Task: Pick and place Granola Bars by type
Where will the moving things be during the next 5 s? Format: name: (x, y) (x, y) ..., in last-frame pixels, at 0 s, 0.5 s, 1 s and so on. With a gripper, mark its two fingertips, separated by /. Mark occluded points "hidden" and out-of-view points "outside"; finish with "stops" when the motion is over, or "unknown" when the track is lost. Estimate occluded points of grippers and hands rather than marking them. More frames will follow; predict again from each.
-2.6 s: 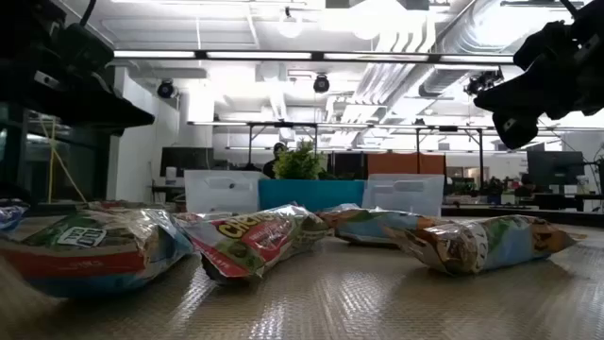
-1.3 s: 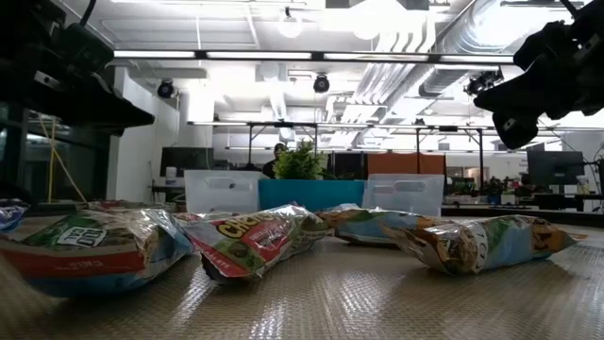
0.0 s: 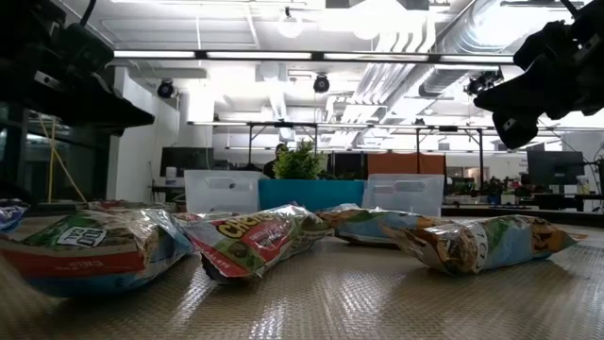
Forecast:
robot's right gripper: (478, 101)/(477, 102) (477, 99)/(477, 100) outside outside (400, 42)/(399, 48) (372, 156)/(365, 154) (352, 182)/(342, 177) (374, 208)/(348, 196) (373, 231)/(346, 216) (358, 228)/(340, 215) (360, 229)/(349, 221)

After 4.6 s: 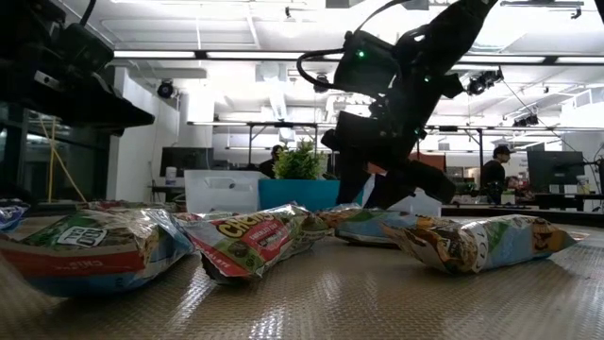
green and blue granola bar: (357, 218) (354, 217) (332, 194) (344, 135) (366, 70) (387, 65) (402, 82) (399, 123) (408, 171) (408, 207) (408, 207)
robot's right gripper: (357, 227)/(339, 215) (361, 229)/(351, 222) (349, 212)/(347, 212) (314, 78)/(313, 87) (371, 46)/(371, 55) (429, 84)/(430, 89) (391, 77)/(394, 79) (401, 139)/(405, 140) (410, 173)/(414, 175) (406, 171)/(415, 176) (363, 119)/(368, 126)

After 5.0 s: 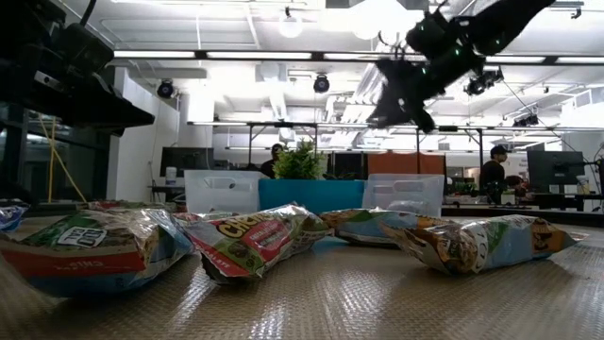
robot's right gripper: (363, 119)/(368, 126) outside/(353, 0) outside outside outside outside outside outside outside outside outside

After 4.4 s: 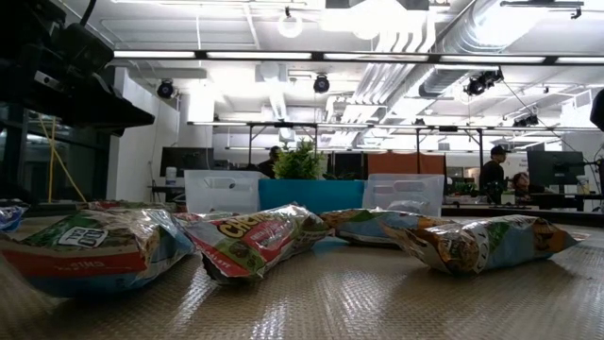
green and blue granola bar: hidden hidden (519, 8) hidden hidden hidden (385, 67) (397, 136) (400, 164) (402, 165) (401, 180)
robot's right gripper: outside outside outside outside outside outside (392, 73)/(397, 70) (398, 151)/(403, 151) (398, 168)/(404, 170) (399, 169)/(405, 171) (389, 160)/(401, 166)

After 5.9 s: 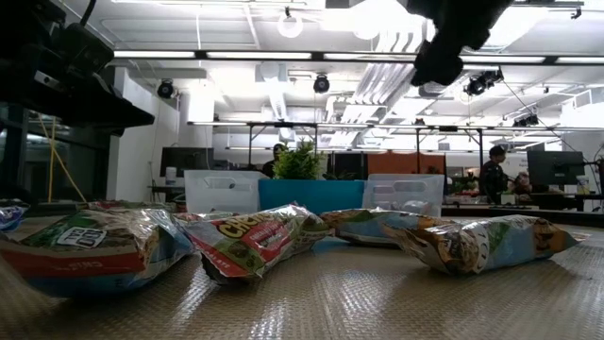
green and blue granola bar: (483, 244) (483, 244) (483, 244) (483, 244) (483, 244) (494, 242) (521, 240) (550, 242) (420, 92) hidden hidden
blue and orange granola bar: (398, 228) (398, 228) (398, 228) (398, 228) (398, 227) (402, 227) (410, 230) (415, 230) stops
robot's right gripper: (422, 66)/(414, 83) (512, 120)/(477, 135) (593, 190)/(524, 196) (562, 207)/(500, 211) (564, 261)/(488, 253) outside/(542, 269) outside outside (537, 134)/(527, 144) outside outside

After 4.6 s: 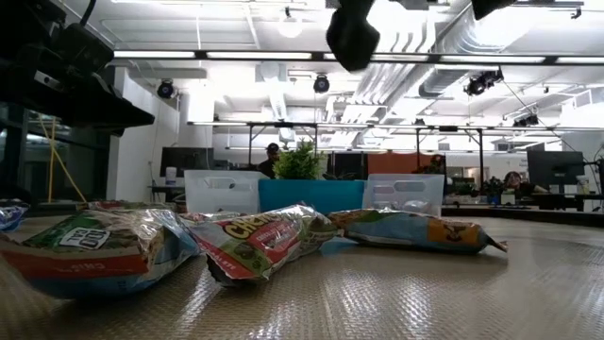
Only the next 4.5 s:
green and blue granola bar: hidden hidden hidden (410, 47) (388, 119) (387, 159) (406, 168) (403, 178) (403, 189) (404, 201)
robot's right gripper: outside outside outside (393, 68)/(397, 70) (389, 128)/(392, 131) (392, 161)/(396, 163) (409, 169)/(414, 171) (405, 167)/(414, 171) (385, 153)/(395, 160) (368, 136)/(375, 145)

